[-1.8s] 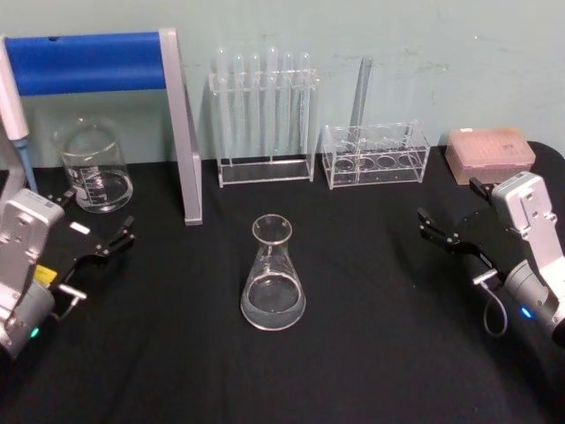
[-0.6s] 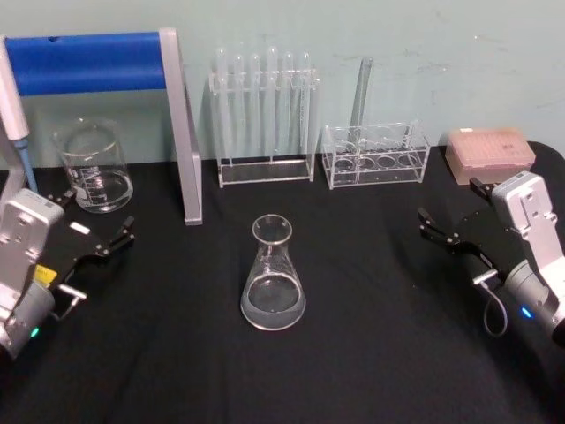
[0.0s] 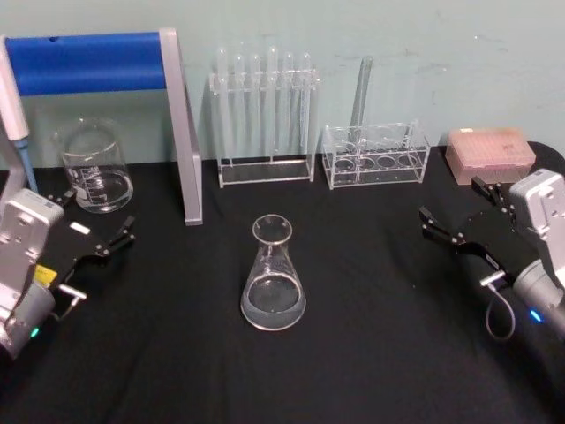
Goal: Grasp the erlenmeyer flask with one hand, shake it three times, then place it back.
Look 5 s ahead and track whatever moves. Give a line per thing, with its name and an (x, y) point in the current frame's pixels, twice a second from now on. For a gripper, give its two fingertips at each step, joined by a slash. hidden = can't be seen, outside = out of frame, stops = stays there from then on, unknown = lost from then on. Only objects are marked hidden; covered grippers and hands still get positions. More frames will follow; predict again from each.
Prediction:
glass erlenmeyer flask: (273, 276) (273, 276) (273, 276) (273, 276) (273, 276) (273, 276) (273, 276) (273, 276) (273, 276) (274, 275) (273, 256)
robot's right gripper: (426, 210)/(476, 182) (406, 233)/(454, 204) (358, 260)/(402, 226) (313, 273)/(354, 235) (279, 272)/(319, 231) (254, 265)/(293, 224) (244, 257)/(283, 217) (244, 255)/(284, 217) (246, 252)/(281, 220) (255, 244)/(273, 227) (255, 223)/(274, 206)

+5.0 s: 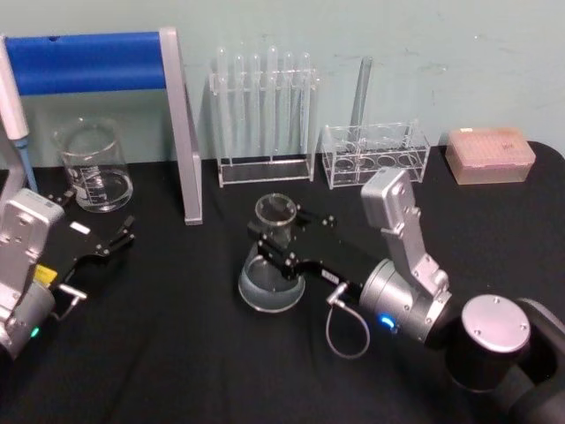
glass erlenmeyer flask: (273, 256) (285, 218) (275, 222) (264, 225) (208, 261) (211, 259) (277, 214) (332, 182) (348, 177) (317, 193) (265, 221)
robot's right gripper: (255, 223)/(274, 206) (270, 182)/(290, 166) (272, 177)/(293, 161) (245, 191)/(265, 173) (187, 225)/(206, 203) (190, 223)/(210, 201) (264, 171)/(285, 155) (324, 145)/(346, 132) (345, 140)/(368, 128) (296, 158)/(317, 144) (241, 186)/(261, 167)

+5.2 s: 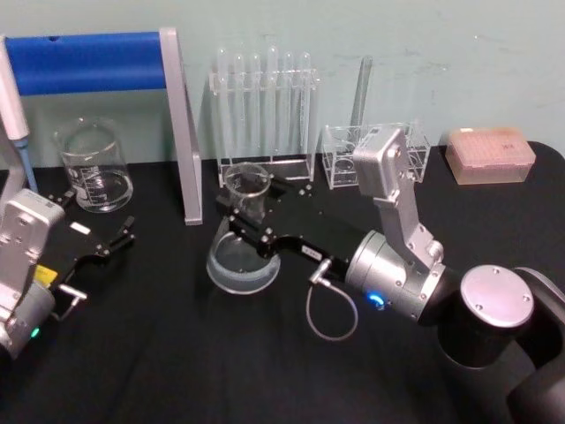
glass erlenmeyer flask: (245, 232) (219, 255) (261, 222) (307, 194) (347, 175) (344, 175) (294, 191) (245, 217) (214, 241) (243, 217) (299, 183)
robot's right gripper: (222, 199)/(242, 179) (196, 223)/(214, 199) (233, 191)/(252, 171) (298, 155)/(319, 140) (342, 136)/(365, 123) (330, 140)/(352, 127) (277, 156)/(298, 140) (222, 184)/(242, 164) (189, 209)/(207, 185) (220, 184)/(240, 163) (283, 147)/(304, 130)

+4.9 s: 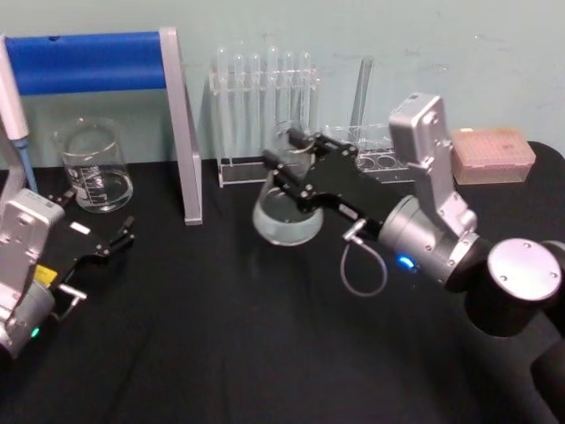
glass erlenmeyer flask: (289, 187) (338, 165) (348, 165) (309, 183) (281, 203) (276, 214) (276, 235) (275, 251) (277, 264) (278, 269) (277, 272)
robot's right gripper: (274, 151)/(295, 133) (325, 129)/(348, 115) (340, 128)/(362, 114) (285, 154)/(306, 137) (257, 172)/(277, 154) (257, 179)/(277, 162) (255, 203)/(274, 186) (254, 222)/(274, 206) (256, 232)/(275, 216) (257, 237)/(276, 221) (257, 240)/(275, 224)

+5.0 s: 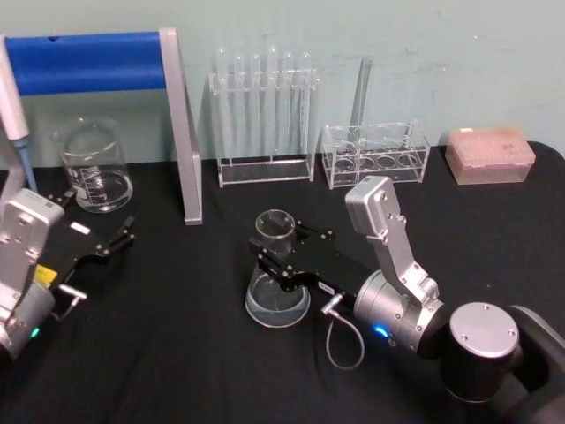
robot's right gripper: (257, 240)/(275, 224) (253, 242)/(278, 220) (245, 250)/(287, 214) (255, 254)/(297, 218) (285, 284)/(324, 244) (353, 249)/(398, 217) (366, 207)/(414, 175) (361, 206)/(408, 173) stops

